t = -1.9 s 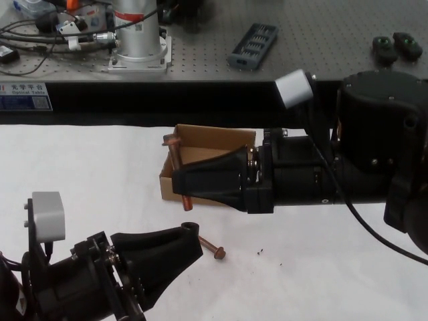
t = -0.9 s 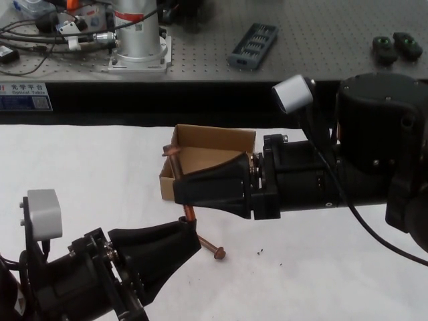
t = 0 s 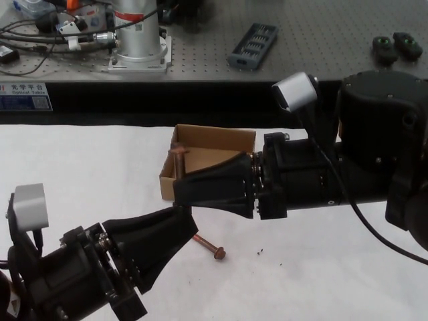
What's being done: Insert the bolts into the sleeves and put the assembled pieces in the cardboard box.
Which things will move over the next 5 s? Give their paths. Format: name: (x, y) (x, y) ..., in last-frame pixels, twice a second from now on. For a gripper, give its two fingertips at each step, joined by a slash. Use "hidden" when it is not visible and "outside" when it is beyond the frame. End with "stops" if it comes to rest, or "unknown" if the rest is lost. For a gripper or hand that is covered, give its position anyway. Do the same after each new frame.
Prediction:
rusty flange bolt: (181, 179) (179, 179) (188, 169) (197, 158) (204, 152) (200, 164) (197, 174) (199, 174) (202, 175) (203, 175) (213, 178)
black sleeve: (185, 218) (182, 217) (190, 193) (197, 170) (203, 151) hidden hidden hidden hidden (201, 177) (209, 180)
cardboard box: (208, 166) (208, 166) (208, 166) (208, 166) (208, 166) (208, 166) (207, 166) (202, 167) (197, 168) (192, 169) (196, 163)
robot's left gripper: (180, 219)/(186, 224) (179, 217)/(185, 222) (175, 211)/(182, 215) (210, 156)/(218, 161) (204, 148)/(211, 152) (202, 137)/(209, 140) (189, 150)/(204, 163) (184, 178)/(189, 196) (192, 199)/(193, 219) (181, 189)/(183, 201) (175, 191)/(175, 194)
robot's right gripper: (178, 190)/(180, 188) (180, 190)/(183, 185) (247, 154)/(249, 155) (289, 267)/(291, 266) (323, 286)/(324, 285) stops

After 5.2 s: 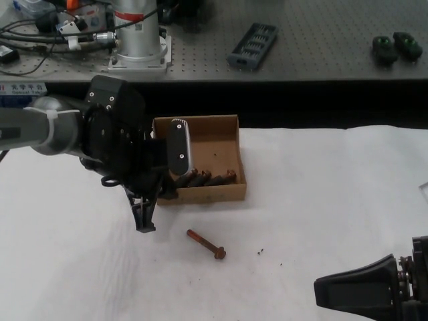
rusty flange bolt: (219, 180) (216, 177) (208, 171) (206, 169) hidden (208, 171) (208, 171) (208, 171) (208, 171) hidden hidden
black sleeve: (215, 181) (213, 178) (204, 172) (203, 171) hidden (204, 172) (204, 172) (204, 172) (204, 172) hidden hidden
robot's left gripper: (174, 191)/(175, 194) (170, 188)/(170, 190) (167, 167)/(170, 186) (170, 151)/(175, 168) (213, 215)/(209, 236) (211, 230)/(204, 249) (213, 235)/(206, 252) (214, 242)/(207, 258) (212, 246)/(208, 256) (229, 233)/(233, 241) (230, 214)/(235, 222)
robot's right gripper: (323, 288)/(324, 287) (323, 288)/(324, 287) (323, 288)/(324, 287) (323, 287)/(324, 286) (323, 287)/(324, 286) (322, 291)/(323, 290) (323, 293)/(324, 291) (324, 301)/(325, 300) (324, 302)/(325, 301) stops

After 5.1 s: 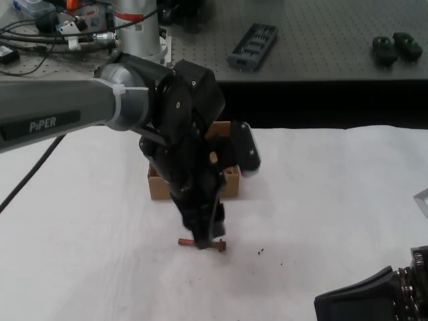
rusty flange bolt: (203, 244) (203, 244) (203, 247) (202, 250) (207, 256) (225, 272) stops
robot's left gripper: (223, 213)/(227, 227) (203, 206)/(200, 225) (212, 235)/(210, 254) (213, 247)/(212, 262) (212, 248)/(217, 253) (251, 266)/(259, 263) (262, 246)/(272, 243) (252, 282)/(279, 280) (240, 320)/outside outside outside
robot's right gripper: (323, 306)/(324, 304) (324, 311)/(324, 309) (324, 312)/(324, 310) (324, 312)/(324, 310) (324, 312)/(324, 310) (324, 318)/(325, 317) (324, 315)/(324, 314) (343, 235)/(343, 234) (387, 193)/(389, 193) outside outside

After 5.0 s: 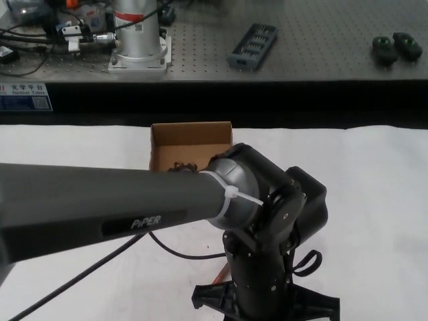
black sleeve: hidden hidden hidden (227, 203) (126, 143) (38, 152) hidden hidden hidden hidden hidden
robot's left gripper: outside outside outside (249, 204)/(262, 207) (129, 111)/(142, 114) (12, 131)/(28, 131) outside outside stops
robot's right gripper: outside outside outside (417, 176)/(419, 177) (266, 231)/(274, 235) (229, 231)/(238, 236) (231, 240)/(239, 246) (233, 220)/(245, 229) (238, 222)/(256, 237) (216, 256)/(234, 271) (230, 275)/(247, 288)

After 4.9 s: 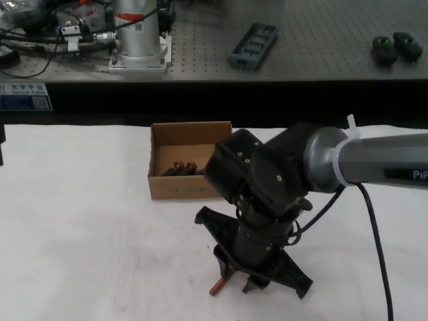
rusty flange bolt: (229, 274) (225, 273) (226, 273) (231, 262) (244, 198) (258, 151) (264, 179) (278, 211) (279, 224) (266, 242) (267, 270)
black sleeve: hidden hidden hidden hidden hidden (77, 200) (160, 257) (227, 287) (252, 303) (255, 306) (239, 304)
robot's left gripper: outside outside outside outside outside (58, 187)/(70, 189) (148, 249)/(158, 253) (217, 268)/(226, 275) (255, 302)/(265, 311) (253, 298)/(262, 308) (242, 301)/(251, 311)
robot's right gripper: (229, 271)/(246, 284) (220, 271)/(232, 282) (222, 273)/(232, 284) (226, 279)/(230, 282) (229, 258)/(233, 260) (260, 140)/(264, 141) (259, 179)/(262, 180) (278, 220)/(280, 220) (277, 225)/(279, 225) (266, 241)/(266, 240) (264, 271)/(265, 270)

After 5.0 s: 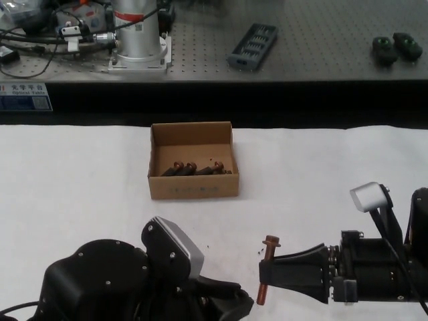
rusty flange bolt: (267, 270) (267, 270) (263, 273) (260, 276) (257, 279) (255, 277) (255, 273) (254, 271) (251, 281) (238, 277) (223, 246)
black sleeve: (239, 304) (244, 319) (248, 319) (252, 319) (256, 320) (256, 316) (251, 310) (249, 305) (250, 299) (238, 272) (223, 241)
robot's left gripper: (242, 301)/(251, 311) (243, 314)/outside (245, 311)/outside (256, 312)/outside (255, 316)/outside (254, 308)/(262, 318) (243, 295)/(251, 301) (243, 294)/(251, 300) (249, 287)/(257, 293) (248, 273)/(256, 280) (204, 199)/(213, 203)
robot's right gripper: (264, 271)/(265, 270) (265, 272)/(265, 271) (265, 272)/(265, 271) (265, 272)/(266, 271) (255, 281)/(256, 280) (251, 281)/(252, 280) (251, 277)/(252, 276) (251, 278)/(252, 277) (251, 277)/(252, 276) (260, 269)/(263, 266) (297, 249)/(296, 250)

